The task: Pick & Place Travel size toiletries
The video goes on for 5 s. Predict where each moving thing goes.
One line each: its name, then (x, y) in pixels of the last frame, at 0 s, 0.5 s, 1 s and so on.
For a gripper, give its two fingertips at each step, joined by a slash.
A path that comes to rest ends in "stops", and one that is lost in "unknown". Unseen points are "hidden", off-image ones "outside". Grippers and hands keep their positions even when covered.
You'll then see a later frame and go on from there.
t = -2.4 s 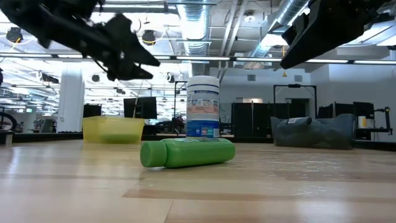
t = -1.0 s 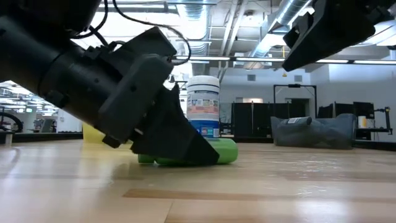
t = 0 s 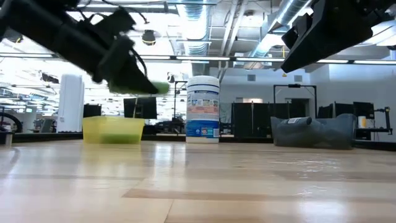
green travel-size bottle: (139, 88) (131, 95) (124, 102) (117, 115) (117, 130) stops
robot's left gripper: (153, 93)/(159, 93) (113, 84)/(120, 83) (117, 100)/(125, 100) (121, 110)/(129, 110) (135, 81)/(142, 75) (118, 46)/(118, 46) (112, 46)/(112, 46) (102, 41)/(102, 41) (100, 56)/(100, 56) (94, 43)/(94, 43) (94, 42)/(94, 42)
robot's right gripper: (284, 69)/(284, 69) (276, 73)/(276, 73) (267, 77)/(267, 77) (267, 77)/(267, 77) (262, 70)/(262, 70) outside (285, 3)/(285, 3) (296, 31)/(296, 31) (296, 56)/(296, 56) (298, 73)/(298, 73) (298, 76)/(298, 76)

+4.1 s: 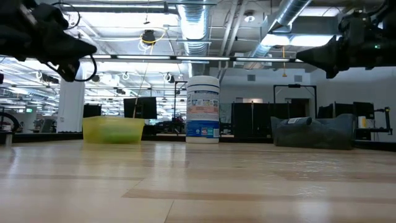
robot's left gripper: (96, 52)/(96, 52) (94, 43)/(94, 43) stops
robot's right gripper: (296, 56)/(296, 56) (298, 74)/(298, 74) stops

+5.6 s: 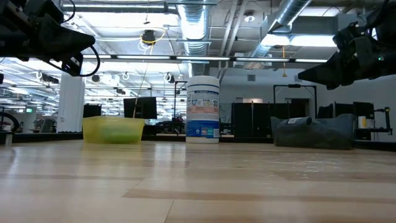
robot's left gripper: (94, 41)/(94, 41) (94, 41)/(94, 41) (94, 40)/(94, 40) (94, 39)/(94, 39) (94, 38)/(94, 38) (94, 38)/(94, 38) (94, 38)/(94, 38) (97, 51)/(97, 51) (98, 59)/(98, 59) stops

